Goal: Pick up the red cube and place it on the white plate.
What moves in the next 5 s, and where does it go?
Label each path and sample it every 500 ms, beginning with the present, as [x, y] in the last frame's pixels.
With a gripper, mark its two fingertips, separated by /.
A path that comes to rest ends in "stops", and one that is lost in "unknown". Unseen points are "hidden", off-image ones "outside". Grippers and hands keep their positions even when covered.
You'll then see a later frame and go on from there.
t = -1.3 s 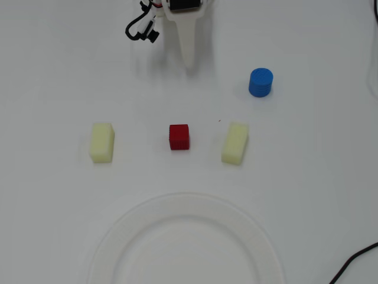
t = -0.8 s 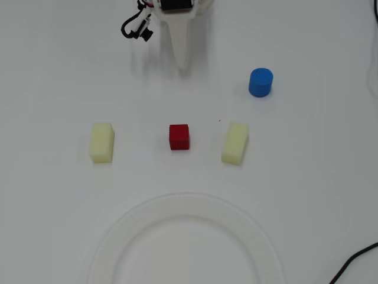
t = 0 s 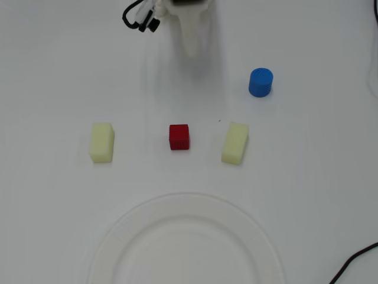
red cube: [179, 137] [179, 137] [179, 137] [179, 137] [174, 121] [171, 74] [170, 106] [170, 160] [169, 213] [175, 227] [181, 241]
gripper: [192, 45]/[192, 45] [188, 85]/[189, 123] [171, 110]/[169, 153] [178, 116]/[178, 152] [174, 116]/[174, 121] [170, 76]/[170, 76] [166, 107]/[166, 107] [168, 191]/[168, 191] [165, 221]/[166, 223] [173, 192]/[176, 216] [172, 79]/[170, 93]

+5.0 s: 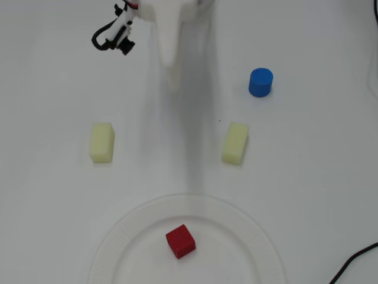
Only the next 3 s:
gripper: [172, 79]/[170, 93] [171, 50]/[163, 66] [175, 52]/[171, 71] [183, 56]/[183, 56] stops

